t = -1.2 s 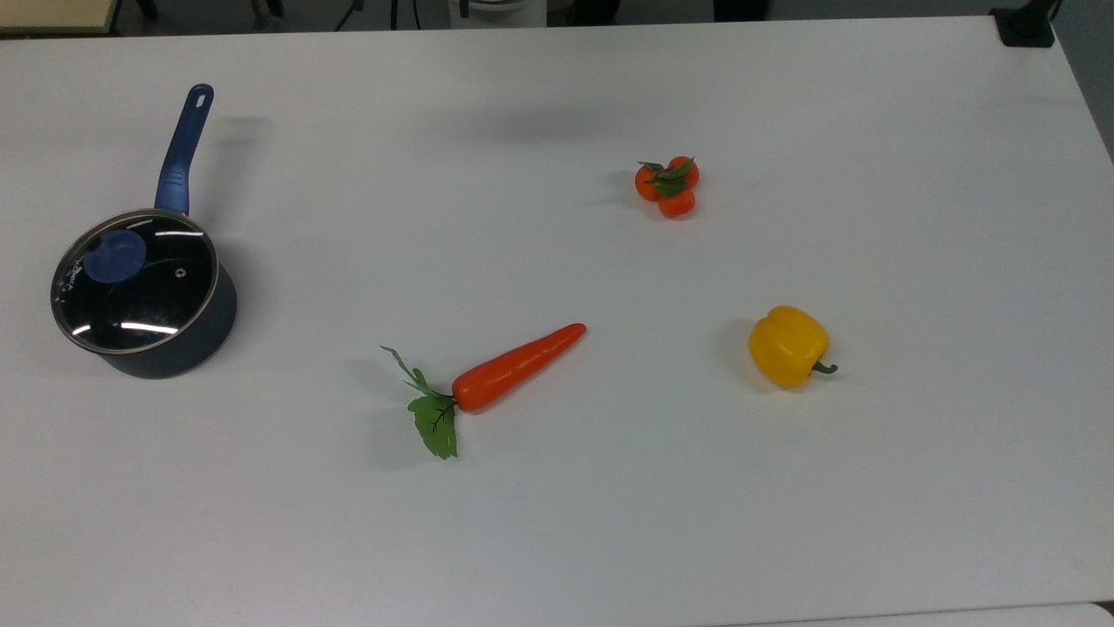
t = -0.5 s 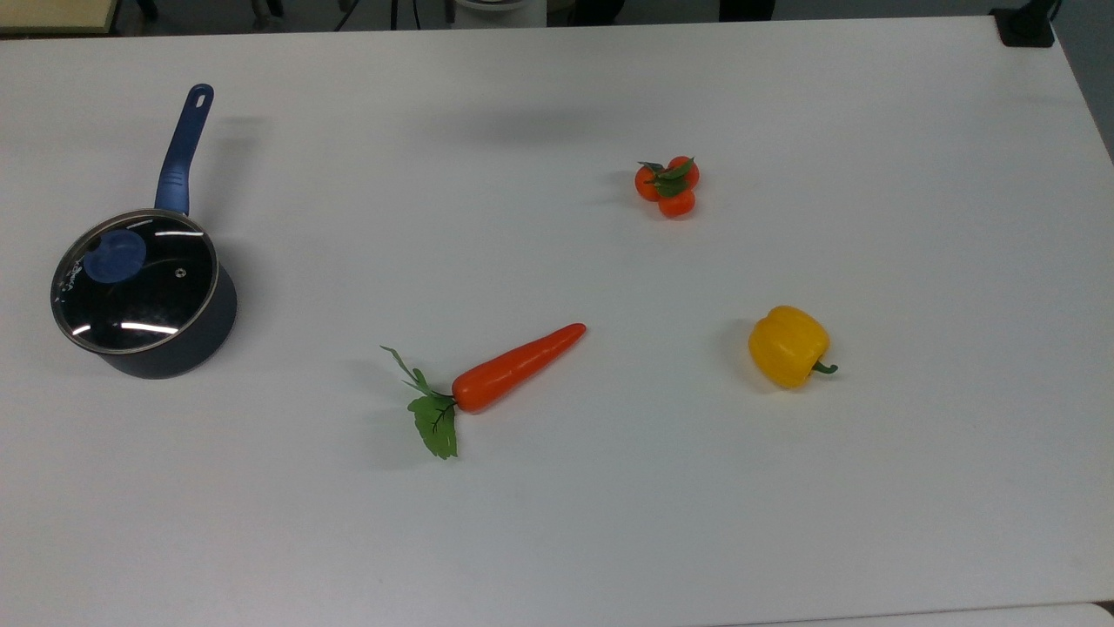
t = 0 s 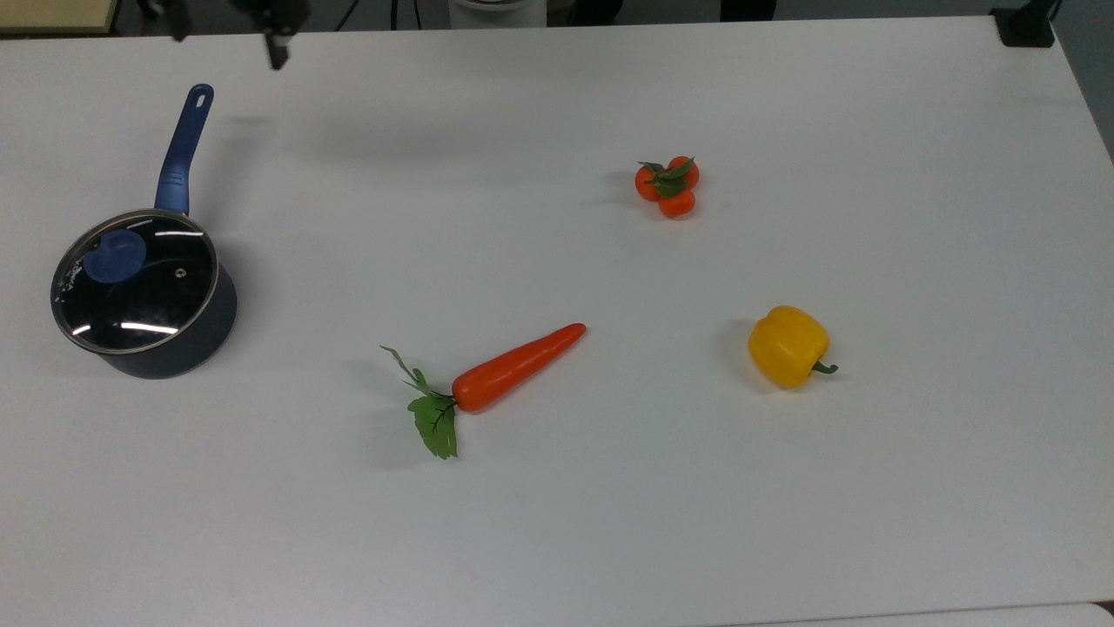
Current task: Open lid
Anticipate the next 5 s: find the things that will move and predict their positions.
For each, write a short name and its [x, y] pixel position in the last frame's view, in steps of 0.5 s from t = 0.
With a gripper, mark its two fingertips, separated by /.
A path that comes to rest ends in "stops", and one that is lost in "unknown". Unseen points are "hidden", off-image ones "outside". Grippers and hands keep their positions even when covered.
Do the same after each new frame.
glass lid with blue knob: [134, 280] [134, 280] [134, 280] [134, 280] [133, 280] [129, 280] [124, 280] [212, 248] [349, 224] [451, 242] [477, 281]
gripper: [182, 38]/[272, 65] [72, 124]/[145, 161] [68, 205]/[135, 242] [73, 227]/[138, 264] [82, 239]/[139, 272] [93, 249]/[139, 275] [88, 250]/[130, 274] [130, 218]/[177, 239] [321, 206]/[372, 215] [431, 225]/[481, 228] [451, 270]/[500, 271]

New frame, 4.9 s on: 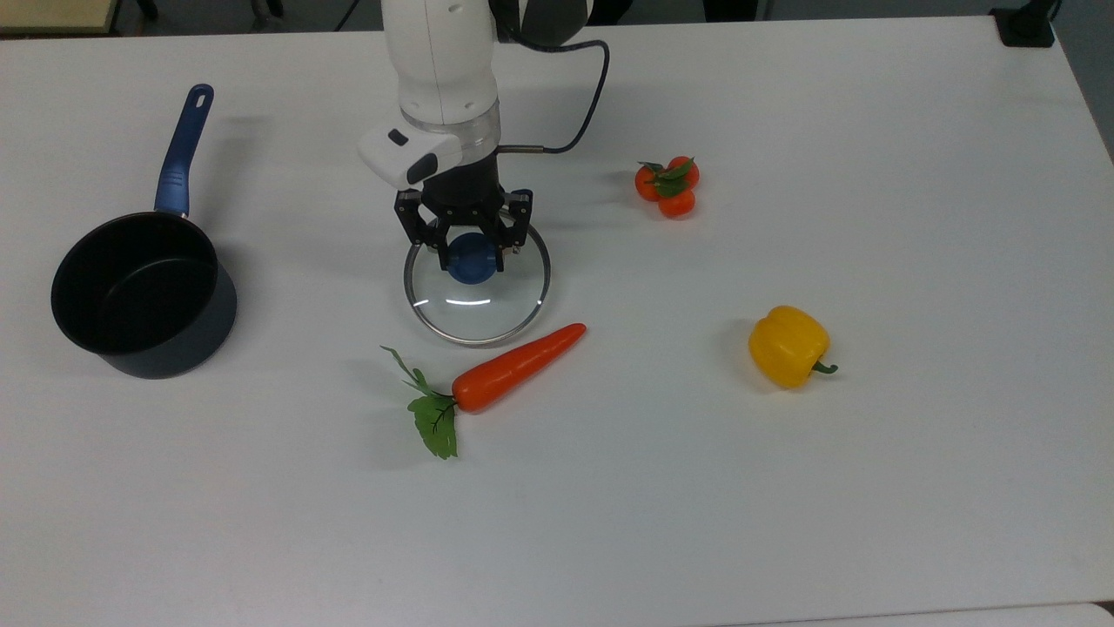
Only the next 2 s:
gripper: [449, 266]/[499, 267] [452, 272]/[501, 272] [439, 266]/[514, 267] [436, 208]/[519, 212] [443, 40]/[535, 48]

